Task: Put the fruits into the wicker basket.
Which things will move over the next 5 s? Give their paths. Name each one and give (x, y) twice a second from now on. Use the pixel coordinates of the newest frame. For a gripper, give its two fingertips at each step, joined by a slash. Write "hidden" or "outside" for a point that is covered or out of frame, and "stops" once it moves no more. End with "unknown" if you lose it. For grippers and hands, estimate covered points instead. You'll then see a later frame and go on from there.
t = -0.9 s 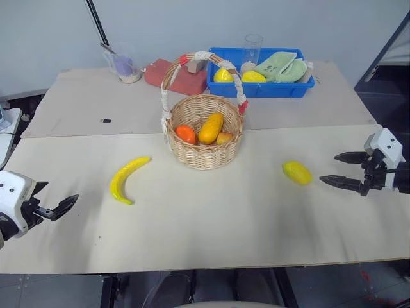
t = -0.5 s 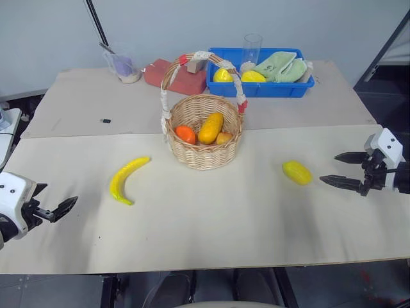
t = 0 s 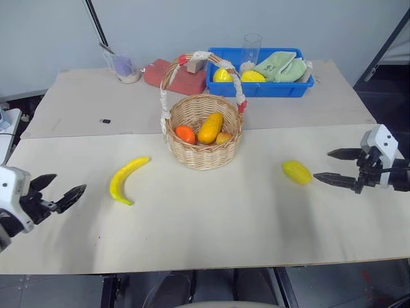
yellow banana: (124, 178) (132, 162) (140, 147) (162, 126) (199, 107) (211, 137) (211, 137) (211, 137) (209, 137) (206, 137) (204, 137)
yellow starfruit: (297, 173) (299, 173) (300, 173) (301, 173) (301, 173) (301, 173) (299, 172) (294, 170) (223, 119) (206, 113) (202, 119)
left gripper: (57, 175)/(86, 185) (81, 161)/(103, 169) (105, 148)/(120, 154) (139, 128)/(149, 133) (178, 112)/(185, 116) (179, 119)/(202, 138) (199, 170)/(204, 207) (199, 171)/(202, 209) (177, 146)/(191, 179) (172, 138)/(189, 168) (171, 134)/(189, 162)
right gripper: (327, 154)/(313, 175) (302, 146)/(293, 173) (277, 139)/(273, 171) (261, 128)/(259, 165) (272, 114)/(263, 148) (300, 135)/(283, 158) (308, 162)/(290, 179) (299, 166)/(288, 177) (230, 116)/(217, 128) (222, 103)/(209, 113) (229, 98)/(216, 105)

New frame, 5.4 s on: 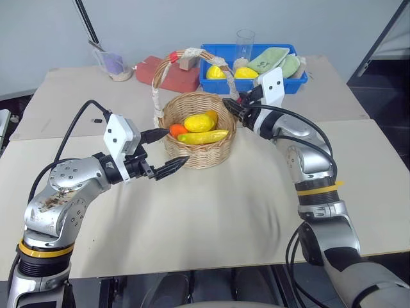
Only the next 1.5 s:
yellow banana: (202, 137) (222, 133) (246, 128) (266, 124)
yellow starfruit: (199, 123) (221, 119) (249, 114) (271, 110)
wicker basket: (197, 120) (222, 117) (253, 112) (277, 109)
left gripper: (170, 131)/(190, 157) (163, 135)/(183, 160) (155, 141)/(174, 165) (130, 159)/(150, 182)
right gripper: (234, 94)/(222, 99) (266, 97)/(251, 105) (307, 101)/(285, 113) (342, 120)/(316, 137)

